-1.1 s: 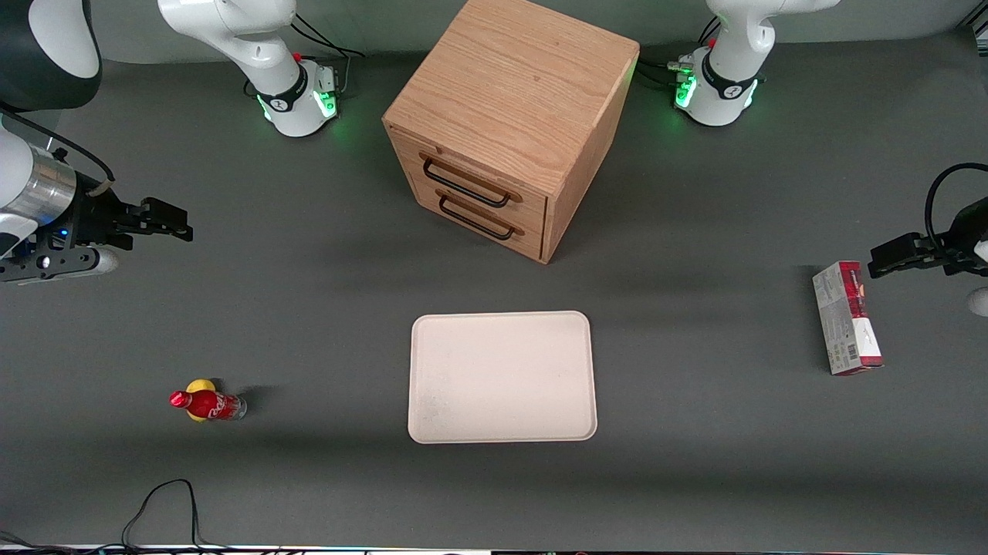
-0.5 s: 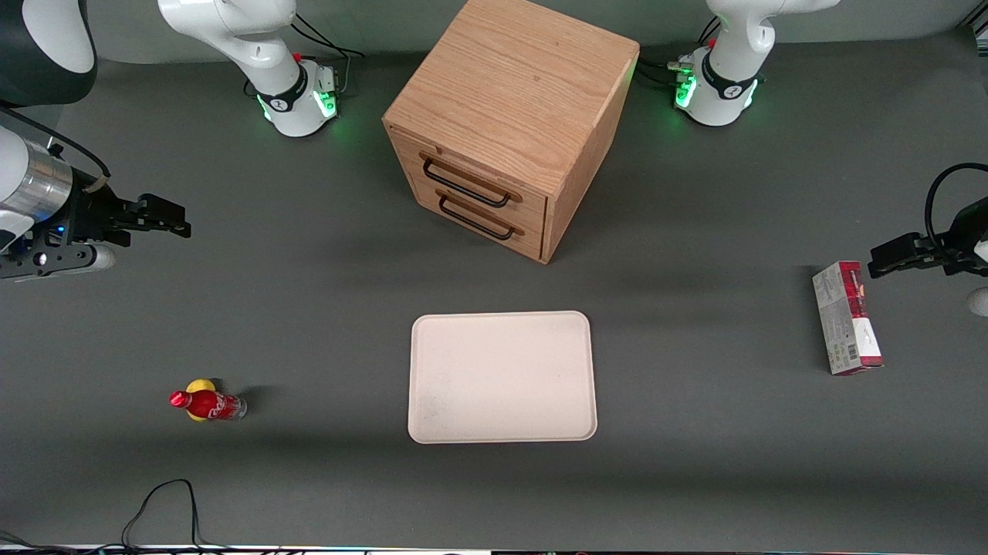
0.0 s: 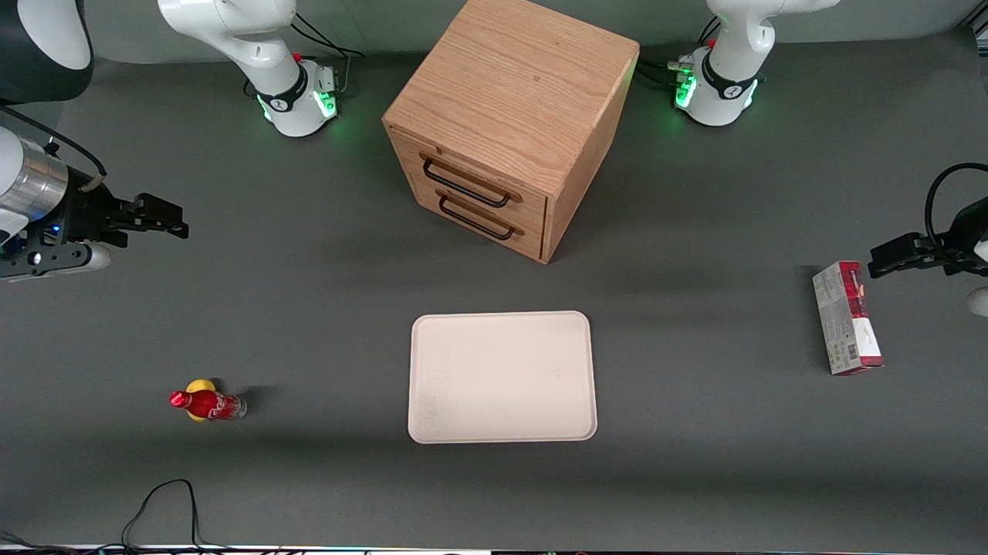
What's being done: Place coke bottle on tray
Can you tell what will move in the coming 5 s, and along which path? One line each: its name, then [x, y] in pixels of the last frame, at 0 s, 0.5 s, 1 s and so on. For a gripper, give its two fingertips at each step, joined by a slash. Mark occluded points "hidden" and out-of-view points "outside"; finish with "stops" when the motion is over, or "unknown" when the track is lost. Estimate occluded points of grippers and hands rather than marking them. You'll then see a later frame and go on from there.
red coke bottle: [212, 405] [212, 405] [212, 405] [212, 405] [212, 405] [212, 405] [212, 405] [212, 405] [214, 402] [205, 381] [176, 317]
gripper: [129, 242]/[185, 233] [127, 251]/[182, 243] [115, 341]/[168, 338] [140, 386]/[188, 383] [160, 397]/[206, 393] [161, 400]/[207, 396] [164, 402]/[209, 399] [176, 402]/[204, 400] [183, 402]/[198, 400] [172, 385]/[188, 383] [105, 294]/[124, 292]

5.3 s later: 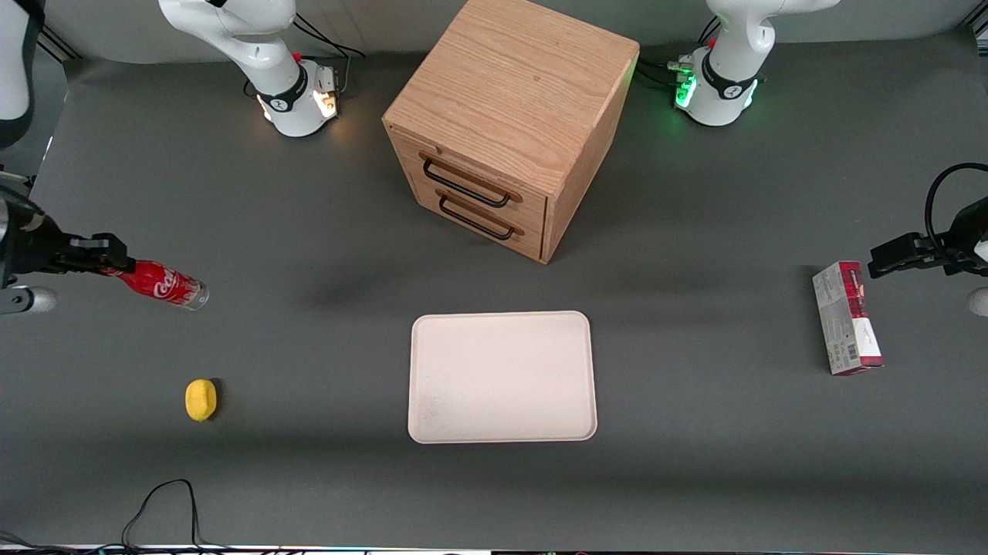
red coke bottle: [161, 284] [226, 308] [314, 355] [395, 396] [417, 399] stops
gripper: [114, 270]/[133, 267] [163, 271]/[182, 269] [289, 354]/[306, 353] [380, 384]/[396, 384] [394, 386]/[411, 386] [399, 387]/[415, 387] [386, 387]/[426, 388] [380, 384]/[428, 384] [306, 326]/[359, 323] [188, 257]/[242, 251] [142, 248]/[196, 243]

